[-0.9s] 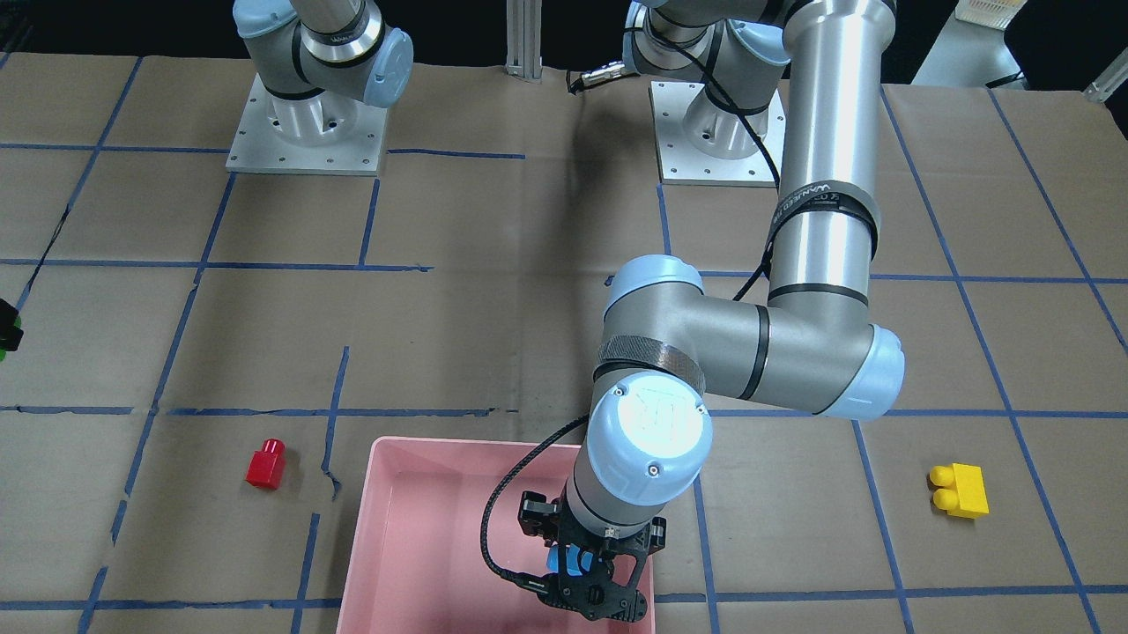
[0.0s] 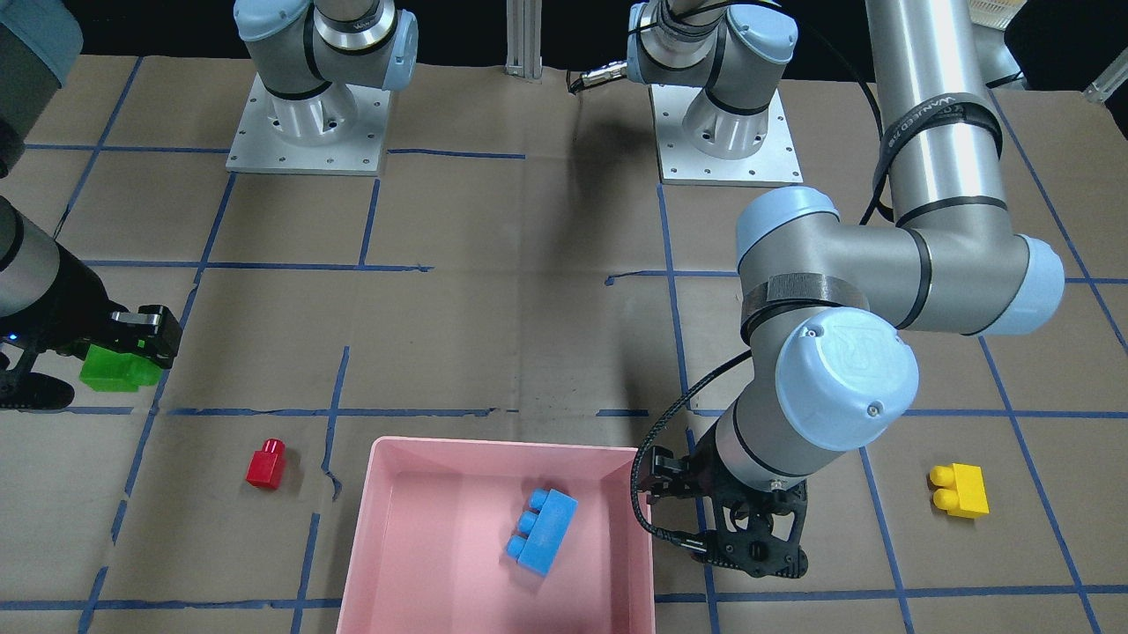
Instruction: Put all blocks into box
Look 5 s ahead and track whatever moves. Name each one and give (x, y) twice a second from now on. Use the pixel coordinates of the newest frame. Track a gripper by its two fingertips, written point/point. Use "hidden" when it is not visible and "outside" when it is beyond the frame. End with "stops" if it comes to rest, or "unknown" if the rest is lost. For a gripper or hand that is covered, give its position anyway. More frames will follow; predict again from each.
green block: (120, 366) (193, 361) (273, 395) (356, 452) (439, 508) (478, 545) (481, 562) stops
yellow block: (959, 490) (959, 490) (959, 490) (959, 490) (959, 490) (960, 492) (959, 496) (939, 491) (919, 485) (850, 492) (724, 530)
robot's left gripper: (734, 509)/(654, 496) (824, 500)/(747, 493) (947, 474)/(876, 464) (1001, 476)/(932, 465) (1014, 493)/(946, 477) (997, 501)/(932, 485) (986, 491)/(940, 480) (968, 482)/(955, 479) (920, 466)/(908, 464) (788, 484)/(775, 482) (656, 525)/(643, 525)
robot's right gripper: (173, 361)/(112, 359) (206, 359)/(146, 355) (377, 384)/(320, 378) (458, 479)/(406, 478) (490, 523)/(438, 525) (525, 522)/(449, 526) (470, 497)/(388, 494) (312, 481)/(232, 470) (276, 451)/(204, 439) (298, 462)/(232, 454) (303, 463)/(247, 458)

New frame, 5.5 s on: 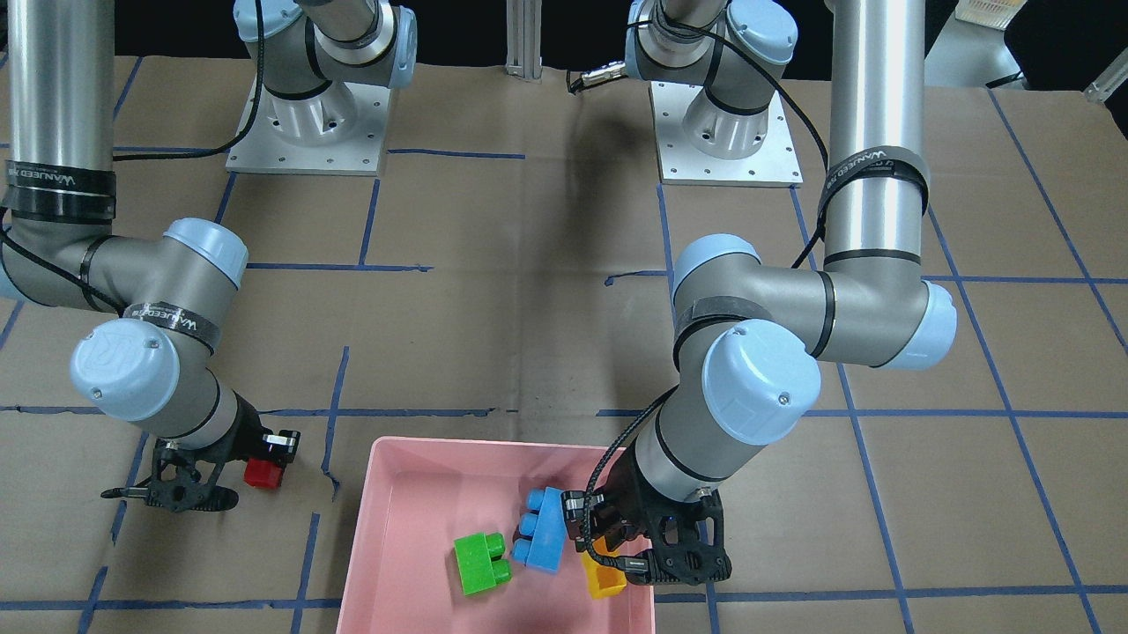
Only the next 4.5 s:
yellow block: (604, 567) (589, 604) (578, 630) stops
red block: (266, 465) (233, 457) (228, 453) (289, 462) (404, 496) (503, 532) (522, 568) (538, 599) stops
robot's left gripper: (605, 542)/(582, 542) (624, 527)/(559, 528) (675, 423)/(596, 423) (781, 301)/(699, 294) (820, 260)/(734, 252) (813, 313)/(732, 307) (821, 310)/(737, 303) stops
robot's right gripper: (290, 458)/(266, 456) (269, 456)/(244, 454) (240, 442)/(210, 439) (344, 457)/(313, 453) (495, 497)/(464, 495) (513, 519)/(454, 516) (482, 528)/(398, 521) (392, 464)/(299, 458) (304, 325)/(214, 319) (307, 229)/(218, 223)

